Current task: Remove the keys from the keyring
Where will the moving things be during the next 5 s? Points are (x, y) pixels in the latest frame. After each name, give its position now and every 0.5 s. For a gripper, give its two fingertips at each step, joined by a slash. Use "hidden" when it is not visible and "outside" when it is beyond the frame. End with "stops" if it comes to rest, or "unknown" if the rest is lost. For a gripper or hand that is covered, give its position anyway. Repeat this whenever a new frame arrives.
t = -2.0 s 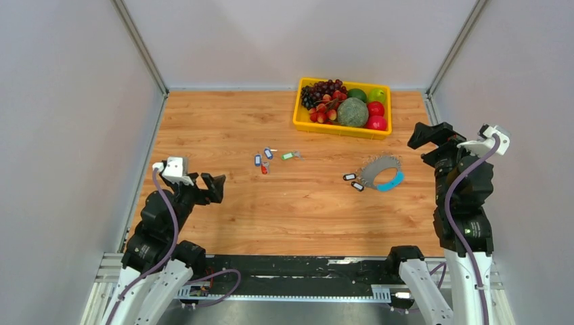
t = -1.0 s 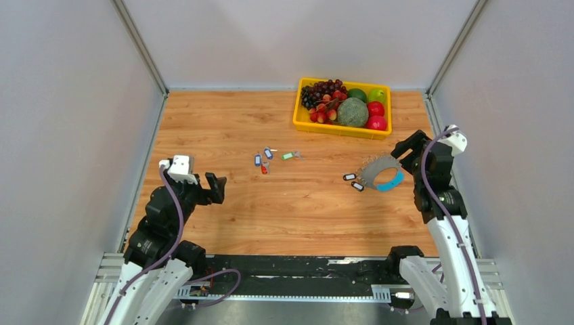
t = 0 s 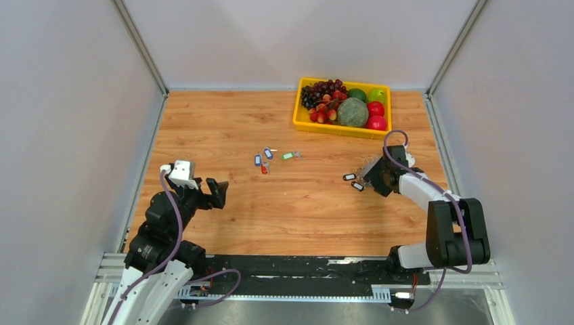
large grey keyring with blue handle: (381, 173) (382, 170) (373, 167) (358, 167) (368, 161) (372, 165) (363, 157) (361, 163) stops
black key tag: (350, 177) (354, 173) (353, 172) (347, 174) (365, 155) (366, 155) (364, 155) (364, 156) stops
robot's left gripper: (201, 179)/(226, 182) (202, 179)/(228, 182) (226, 175)/(248, 179) (265, 177)/(280, 187) (284, 176)/(297, 192) (304, 172)/(316, 195) (321, 160)/(332, 184) (334, 156)/(343, 172) (338, 157)/(344, 170) (341, 160)/(345, 169) (345, 164)/(345, 164)
robot's right gripper: (366, 180)/(375, 188) (366, 178)/(366, 178) (372, 162)/(372, 162) (367, 151)/(367, 151) (372, 143)/(372, 143) stops

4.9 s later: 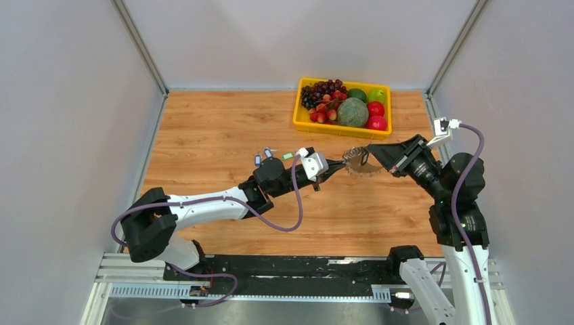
large grey keyring with blue handle: (364, 162) (361, 175) (322, 197) (307, 214) (299, 215) (290, 202) (287, 199) (284, 196) (292, 182) (301, 162) (305, 147)
black key tag: (364, 159) (363, 171) hidden (328, 212) (305, 225) hidden hidden hidden hidden hidden hidden
robot's left gripper: (345, 164)/(345, 164) (340, 170)/(340, 170) (318, 181)/(318, 181) (302, 197)/(302, 197) (292, 195)/(292, 195) (283, 188)/(283, 188) (283, 181)/(283, 181) (284, 184)/(284, 184) (285, 182)/(285, 182) (284, 175)/(288, 181) (279, 161)/(291, 184)
robot's right gripper: (369, 145)/(369, 145) (364, 146)/(371, 148) (346, 169)/(356, 160) (340, 192)/(347, 170) (299, 211)/(301, 186) (286, 203)/(289, 186) (288, 196)/(291, 184) (287, 193)/(288, 192) (298, 181)/(299, 180) (305, 167)/(305, 166) (300, 149)/(301, 147)

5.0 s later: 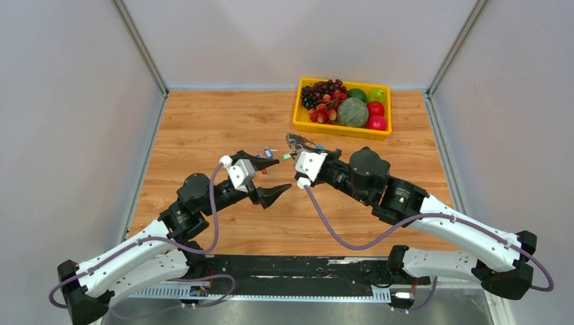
large grey keyring with blue handle: (305, 146) (300, 146) (298, 148) (298, 148) (299, 150) (292, 175) (268, 197) (280, 206) (288, 197) (286, 205) (282, 221)
black key tag: hidden (283, 162) (275, 167) hidden hidden hidden (283, 195) hidden hidden hidden hidden
robot's left gripper: (279, 161)/(291, 184) (279, 155)/(293, 179) (285, 154)/(295, 172) (288, 159)/(290, 164) (284, 162)/(284, 162) (283, 179)/(283, 179) (275, 188)/(275, 188) (279, 194)/(279, 194) (280, 197)/(280, 197) (283, 201)/(283, 201) (288, 204)/(288, 204)
robot's right gripper: (300, 149)/(301, 147) (293, 150)/(293, 148) (290, 152)/(290, 151) (290, 153)/(290, 151) (291, 156)/(292, 154) (297, 179)/(299, 175) (303, 202)/(307, 192) (291, 209)/(292, 205) (291, 205)/(293, 197) stops

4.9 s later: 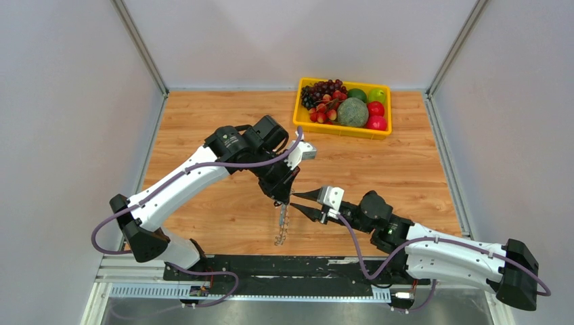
large grey keyring with blue handle: (282, 221) (287, 222) (287, 218) (292, 213) (297, 216) (292, 214) (284, 210) (282, 213) (284, 210) (284, 212) (280, 219)
robot's right gripper: (290, 202)/(293, 194) (293, 200)/(297, 190) (291, 201)/(293, 195) (297, 197)/(297, 197) (299, 198)/(299, 198) (296, 202)/(296, 202) (287, 201)/(287, 201) (282, 200)/(282, 200) (286, 208)/(288, 195) (296, 196)/(301, 183) (293, 183)/(296, 178)

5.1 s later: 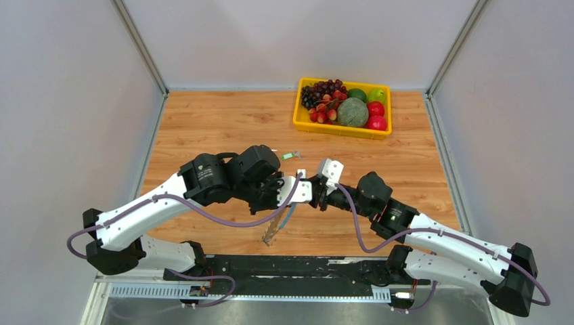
large grey keyring with blue handle: (279, 221) (293, 208) (282, 224) (296, 215) (295, 218) (295, 215) (287, 219) (294, 210) (296, 206) (299, 206) (293, 211)
robot's right gripper: (292, 189)/(294, 184) (296, 202)/(297, 196) (290, 202)/(291, 196) (286, 204)/(287, 197) (284, 207)/(284, 200) (285, 207)/(286, 199) (282, 207)/(282, 202) (283, 203)/(284, 202) (286, 198)/(286, 198) (292, 196)/(292, 195) (291, 191)/(291, 191)

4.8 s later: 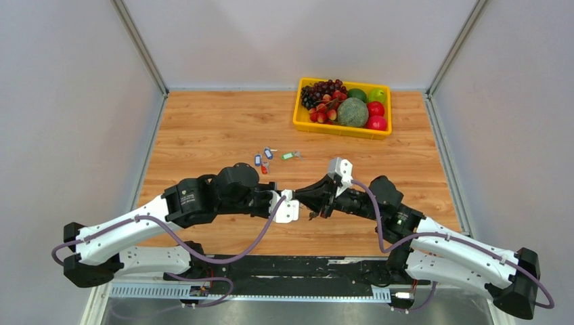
large grey keyring with blue handle: (298, 206) (283, 224) (288, 211) (286, 211) (288, 213) (291, 219) (291, 218) (286, 220) (284, 218) (284, 215) (290, 220)
robot's right gripper: (291, 193)/(291, 193) (298, 188)/(301, 181) (290, 204)/(291, 194) (282, 209)/(283, 201) (285, 201)/(285, 201) (294, 199)/(294, 199) (293, 200)/(295, 193) (290, 204)/(291, 195) (283, 207)/(284, 204) (284, 203)/(284, 203) (294, 193)/(294, 193)

